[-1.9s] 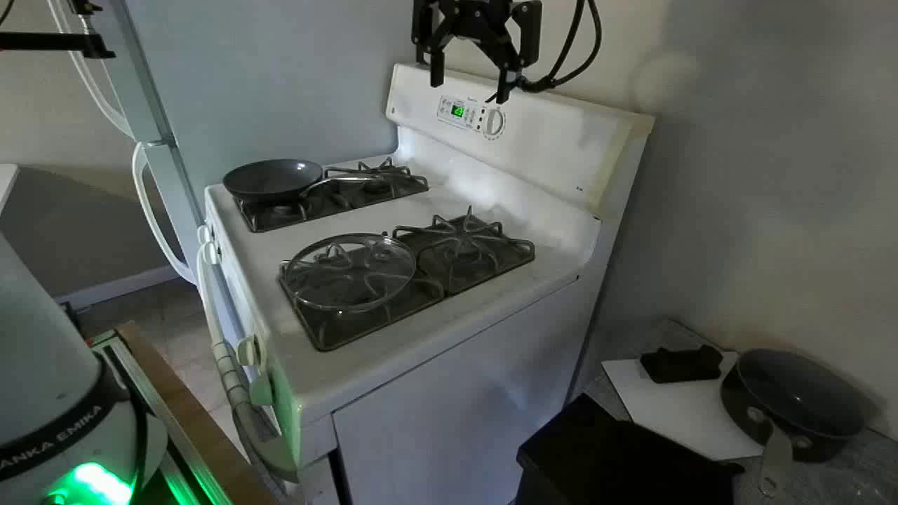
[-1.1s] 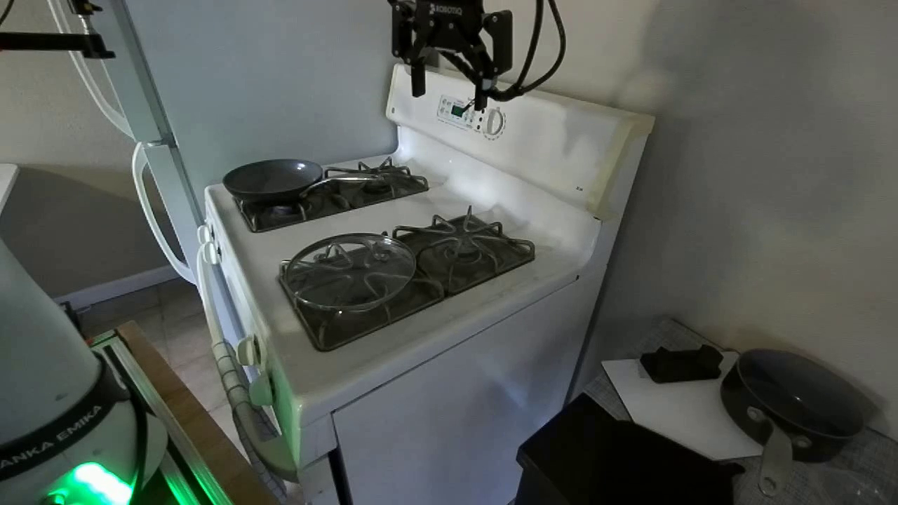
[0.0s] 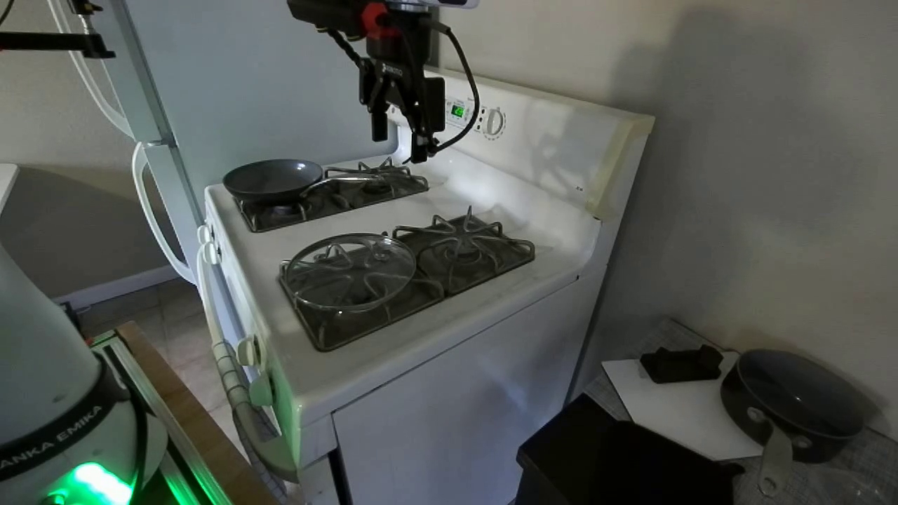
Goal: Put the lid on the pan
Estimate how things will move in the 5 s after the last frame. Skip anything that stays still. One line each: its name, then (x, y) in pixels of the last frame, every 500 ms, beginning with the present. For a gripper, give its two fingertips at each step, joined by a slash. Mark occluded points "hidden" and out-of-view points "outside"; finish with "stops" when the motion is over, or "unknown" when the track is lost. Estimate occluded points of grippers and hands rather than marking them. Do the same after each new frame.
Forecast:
gripper: (420, 162)/(383, 144) (404, 182)/(374, 158) (374, 224)/(355, 196) (351, 242)/(337, 214) (356, 247)/(343, 221) (359, 253)/(349, 231) (355, 259)/(348, 241) (356, 257)/(349, 239) (355, 254)/(351, 244) stops

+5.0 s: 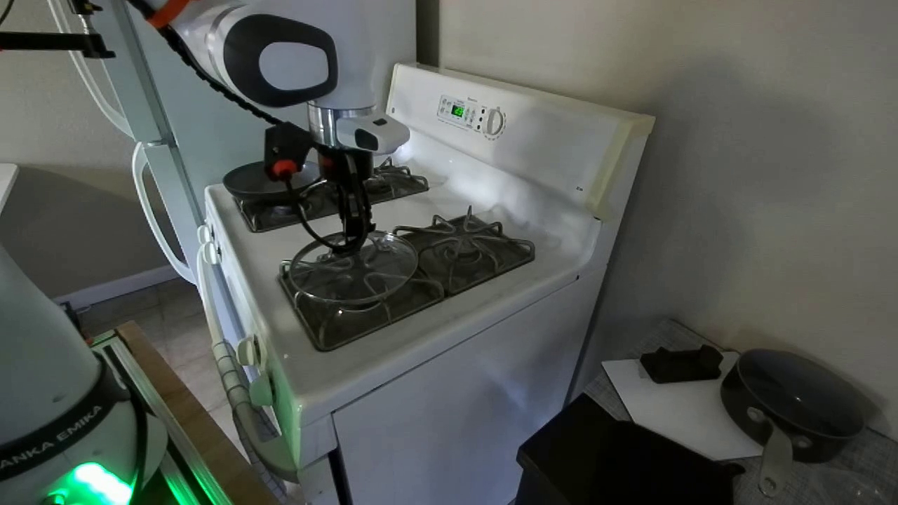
glass lid: (354, 265) (356, 242) (336, 203) (308, 163) (302, 157) (292, 157) (286, 154) (280, 152) (274, 149) (267, 156) (268, 164)
gripper: (354, 250)/(353, 247) (358, 229)/(357, 226) (338, 188)/(336, 186) (309, 146)/(306, 144) (303, 140)/(300, 138) (295, 141)/(292, 140) (284, 128)/(281, 127) (279, 128)/(276, 127) (273, 135)/(270, 135) (267, 143)/(263, 143) (268, 151)/(265, 150)

